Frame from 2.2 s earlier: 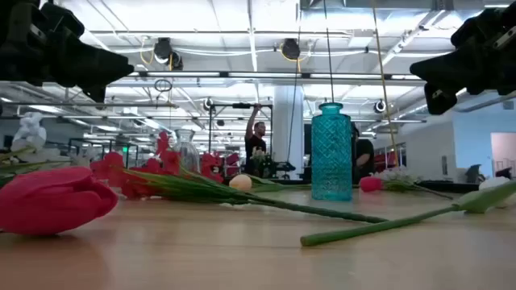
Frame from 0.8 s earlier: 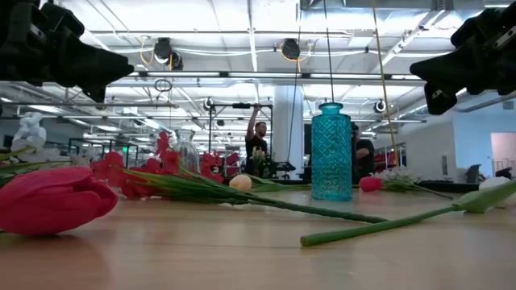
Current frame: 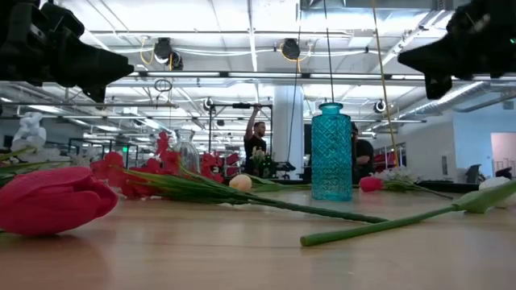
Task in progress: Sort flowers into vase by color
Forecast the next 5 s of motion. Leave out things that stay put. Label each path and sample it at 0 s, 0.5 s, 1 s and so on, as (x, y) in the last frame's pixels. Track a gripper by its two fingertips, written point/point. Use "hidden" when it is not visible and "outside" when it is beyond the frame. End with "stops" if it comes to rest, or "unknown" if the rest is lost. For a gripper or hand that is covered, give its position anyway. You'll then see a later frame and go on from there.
red tulip with leaf: (335, 185) (335, 185) (335, 185) (335, 185) (335, 185) (335, 185) (335, 185) (336, 185) (328, 172) (319, 144) (327, 63)
robot's right gripper: (395, 59)/(395, 59) (342, 46)/(342, 46) (307, 63)/(307, 63) (312, 124)/(316, 126) (315, 148)/(323, 152) (341, 167)/(349, 169) (346, 182)/(354, 185) (354, 195)/(361, 198) (355, 191)/(355, 191) (342, 134)/(342, 135) (336, 26)/(336, 26)

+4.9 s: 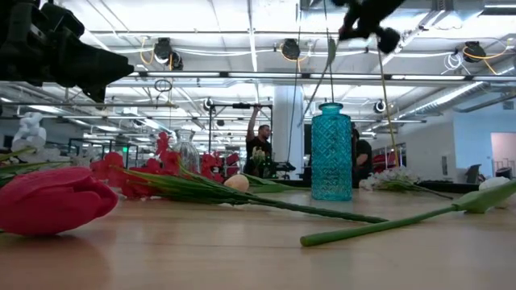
red tulip with leaf: (326, 68) (335, 29) (338, 26) (341, 23) (339, 30) (336, 40) (333, 49) (334, 70) (334, 78) (333, 84) (330, 96)
robot's right gripper: (337, 37)/(337, 37) outside outside outside outside outside outside (324, 23)/(325, 26) (336, 29)/(338, 44) (383, 49)/(389, 58) (432, 95)/(432, 95)

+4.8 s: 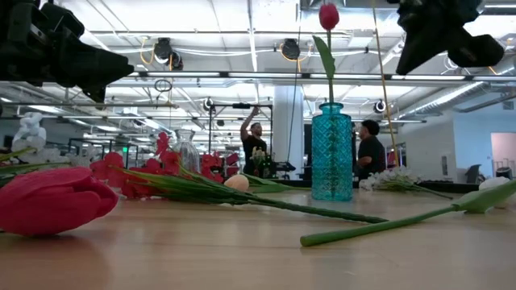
white flower sprig: (26, 164) (26, 164) (26, 164) (26, 164) (26, 164) (26, 164) (26, 164) (24, 162) (51, 139) (128, 45) (170, 26)
robot's left gripper: (131, 69)/(125, 62) (132, 66)/(125, 58) (141, 61)/(140, 53) (142, 83)/(148, 77) (31, 120)/(42, 119) outside outside outside outside (142, 32)/(142, 32) (177, 35)/(177, 35)
robot's right gripper: (399, 76)/(400, 77) (504, 100)/(504, 100) (505, 114)/(505, 114) (502, 121)/(502, 121) (495, 121)/(495, 121) (489, 121)/(489, 121) (479, 116)/(479, 116) (477, 115)/(477, 115) (471, 114)/(471, 114) (456, 108)/(456, 108) (444, 105)/(444, 105)

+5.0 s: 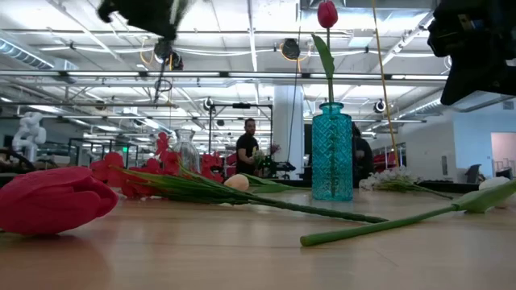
white flower sprig: (170, 26) (223, 34) (198, 27) (189, 40) (188, 42) (187, 50) (185, 60) (179, 68) (173, 77) (169, 83) (166, 85)
clear glass vase: (184, 160) (184, 160) (184, 160) (184, 160) (184, 160) (184, 160) (184, 160) (180, 160) (176, 160) (171, 160) (163, 160)
robot's left gripper: (177, 35)/(177, 35) (225, 44)/(225, 44) (199, 33)/(199, 33) (191, 55)/(191, 55) (189, 61)/(189, 61) (190, 56)/(190, 56) (189, 72)/(189, 72) (178, 100)/(178, 99) (177, 104)/(178, 99) (166, 118)/(165, 112) (163, 106)/(166, 99)
robot's right gripper: (444, 105)/(444, 105) (437, 102)/(437, 102) (434, 101)/(434, 101) (430, 101)/(430, 101) (429, 100)/(429, 100) (428, 100)/(428, 100) (420, 96)/(420, 96) (415, 91)/(415, 91) (416, 92)/(416, 92) (425, 93)/(425, 93) (429, 94)/(429, 94)

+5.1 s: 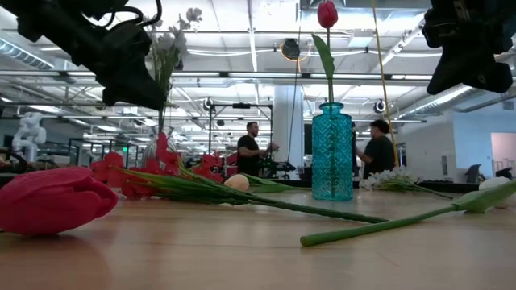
white flower sprig: (165, 85) (162, 89) (160, 97) stops
red tulip with leaf: (50, 202) (50, 202) (50, 202) (50, 202) (50, 202) (50, 202) (50, 202) (50, 202) (50, 202) (47, 203) (56, 191)
robot's left gripper: (161, 106)/(164, 99) (153, 122)/(155, 116) (153, 111)/(155, 105) (132, 106)/(132, 100) (109, 82)/(106, 75) (71, 100)/(67, 92) (65, 131)/(67, 125) (124, 123)/(131, 105) (87, 91)/(82, 76) outside outside

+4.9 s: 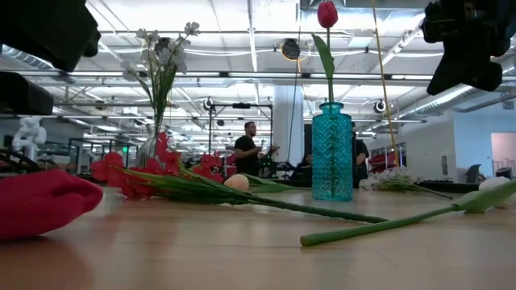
red tulip with leaf: (37, 205) (134, 134) (231, 64) (275, 35) (291, 34) (288, 27) (299, 33) (327, 29) (343, 35) (334, 57) (330, 76)
robot's left gripper: outside (114, 113)/(114, 113) outside outside outside outside outside outside outside outside outside
robot's right gripper: (429, 94)/(429, 94) (436, 94)/(436, 94) (442, 54)/(442, 54) outside outside outside outside outside outside (315, 11)/(315, 11) (320, 50)/(320, 50)

